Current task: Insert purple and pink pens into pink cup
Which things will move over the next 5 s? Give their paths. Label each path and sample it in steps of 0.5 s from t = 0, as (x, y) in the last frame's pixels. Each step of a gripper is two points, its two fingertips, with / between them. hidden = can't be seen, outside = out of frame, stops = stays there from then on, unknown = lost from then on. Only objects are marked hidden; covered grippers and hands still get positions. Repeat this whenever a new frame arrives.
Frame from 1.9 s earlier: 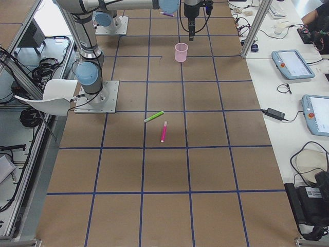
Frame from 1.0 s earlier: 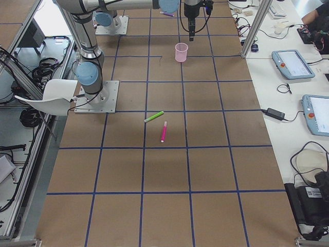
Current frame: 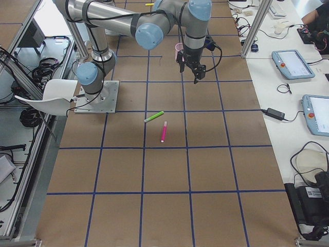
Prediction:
pink pen: (164, 132) (164, 132) (164, 132) (164, 132) hidden hidden hidden hidden hidden (183, 76) (183, 62)
right gripper: (195, 83)/(181, 72) (191, 116)/(173, 108) (183, 125)/(166, 119) (174, 131)/(159, 127) (172, 132)/(159, 129) (170, 132)/(159, 130) (167, 132)/(160, 131) (170, 122)/(166, 121) (180, 96)/(176, 96) (185, 76)/(182, 76) (185, 61)/(182, 61)
left gripper: outside (170, 7)/(169, 4) (170, 11)/(170, 7) (171, 15)/(171, 11) (170, 16)/(170, 12) (169, 16)/(169, 13) (168, 16)/(168, 13) (169, 16)/(169, 13) (169, 16)/(169, 14) (170, 15)/(170, 14) outside

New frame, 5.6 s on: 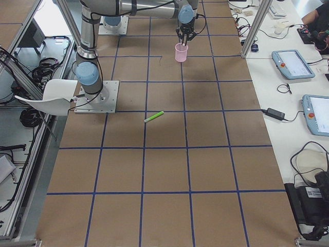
pink pen: (183, 44) (182, 47) (181, 50) stops
purple pen: hidden hidden hidden hidden hidden hidden hidden (191, 32) (188, 37) (185, 41) (182, 45)
right gripper: (185, 43)/(182, 42) (184, 44)/(181, 43) (183, 44)/(179, 43) (187, 44)/(180, 42) (195, 42)/(184, 38) (195, 41)/(184, 36) (188, 42)/(183, 36) (183, 42)/(182, 36) stops
left gripper: outside outside outside outside outside outside outside (195, 28)/(195, 26) (193, 32)/(193, 30) (190, 36)/(189, 34) (187, 39)/(187, 37)

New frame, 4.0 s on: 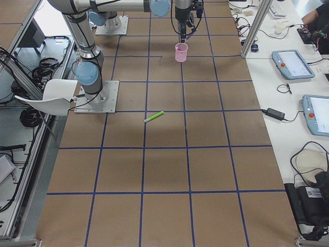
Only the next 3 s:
purple pen: (188, 37) (185, 41) (182, 45) (182, 48) (182, 51) stops
left gripper: (193, 32)/(193, 30) (190, 35)/(190, 34) (187, 39)/(187, 37) outside outside outside outside

